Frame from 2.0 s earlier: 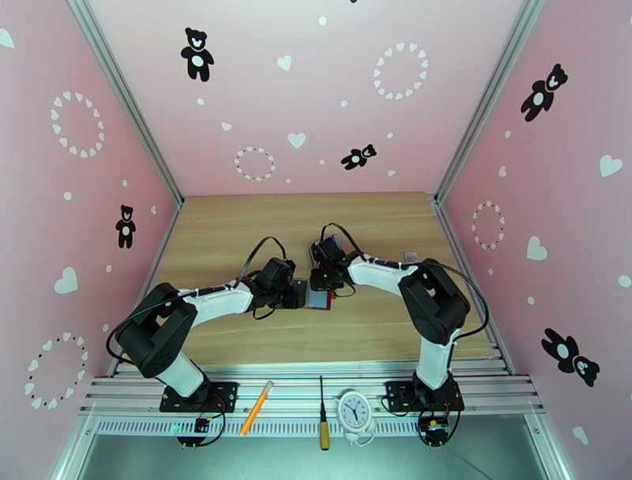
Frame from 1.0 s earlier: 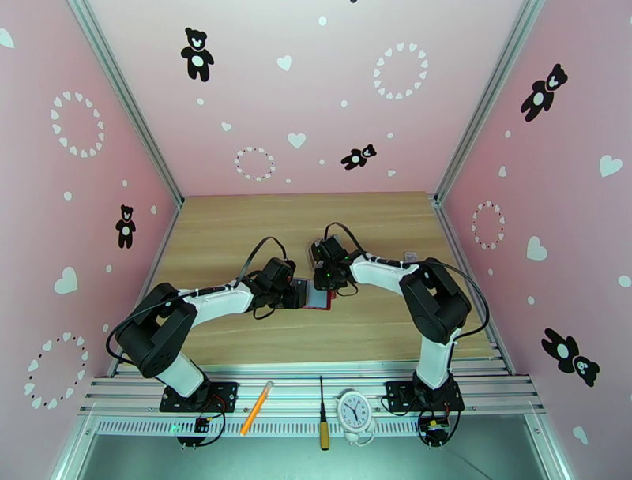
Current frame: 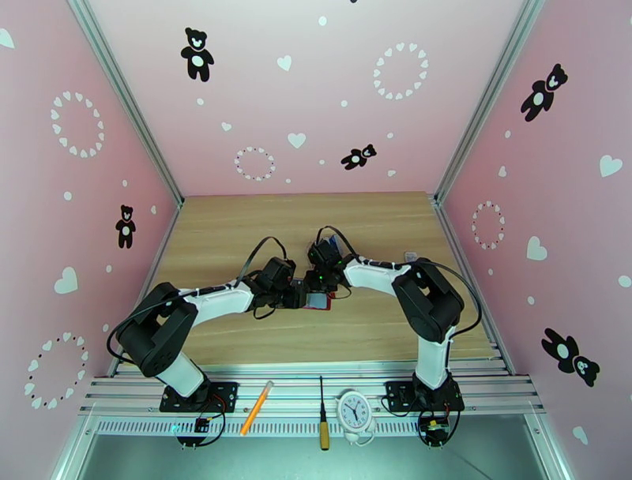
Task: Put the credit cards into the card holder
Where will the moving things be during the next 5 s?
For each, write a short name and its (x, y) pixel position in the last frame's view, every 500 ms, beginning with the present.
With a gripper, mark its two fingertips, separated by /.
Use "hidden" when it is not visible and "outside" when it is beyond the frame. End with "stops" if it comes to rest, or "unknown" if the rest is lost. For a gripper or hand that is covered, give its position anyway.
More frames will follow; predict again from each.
left gripper: (300, 303)/(301, 289) (302, 300)/(303, 293) (302, 300)/(303, 294) (303, 298)/(304, 292) (305, 294)/(306, 289) (297, 290)/(298, 286) (293, 290)/(294, 286) (290, 290)/(291, 286) (289, 290)/(289, 286) (289, 290)/(289, 286) (293, 285)/(293, 281)
right gripper: (306, 289)/(306, 285) (307, 284)/(307, 281) (309, 283)/(309, 279) (308, 282)/(308, 278) (305, 281)/(305, 277) (299, 278)/(299, 273) (297, 280)/(297, 275) (295, 283)/(295, 278) (293, 275)/(293, 269) (296, 252)/(296, 246) (307, 239)/(308, 233)

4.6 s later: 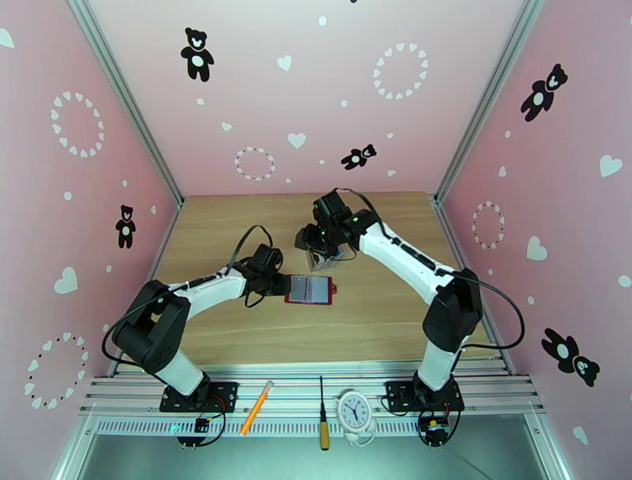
left gripper: (289, 290)/(289, 286) (294, 284)/(294, 280) (297, 278)/(297, 274) (299, 276)/(299, 272) (302, 270)/(302, 266) (308, 260)/(308, 256) (316, 256)/(316, 252) stops
right gripper: (297, 246)/(297, 240) (310, 237)/(310, 231) (315, 237)/(316, 231) (319, 236)/(320, 231) (322, 237)/(323, 231) (326, 238)/(328, 232) (329, 240)/(332, 235) (332, 240)/(335, 235) (333, 242)/(336, 237) (331, 244)/(335, 241) (329, 245)/(334, 243)

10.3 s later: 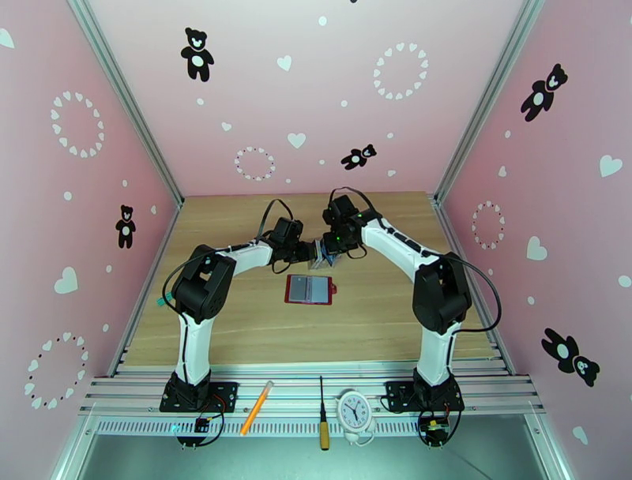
blue credit card: (329, 254) (327, 256) (326, 258) (326, 260) (327, 261) (324, 265) (321, 269) (319, 274) (316, 280) (312, 286) (313, 287)
left gripper: (314, 257)/(314, 253) (314, 257)/(314, 253) (314, 257)/(314, 253) (314, 257)/(314, 253) (312, 259)/(312, 255) (306, 267)/(306, 263) (300, 275)/(300, 271) (296, 282)/(296, 278) (296, 285)/(296, 281) stops
right gripper: (327, 252)/(329, 251) (326, 254)/(328, 253) (325, 256)/(327, 255) (325, 258)/(327, 257) (327, 259)/(328, 258) (326, 264)/(327, 262) (325, 269)/(325, 266) (324, 274)/(324, 271) (321, 280)/(321, 277) (317, 286)/(317, 283) (319, 287)/(319, 284)

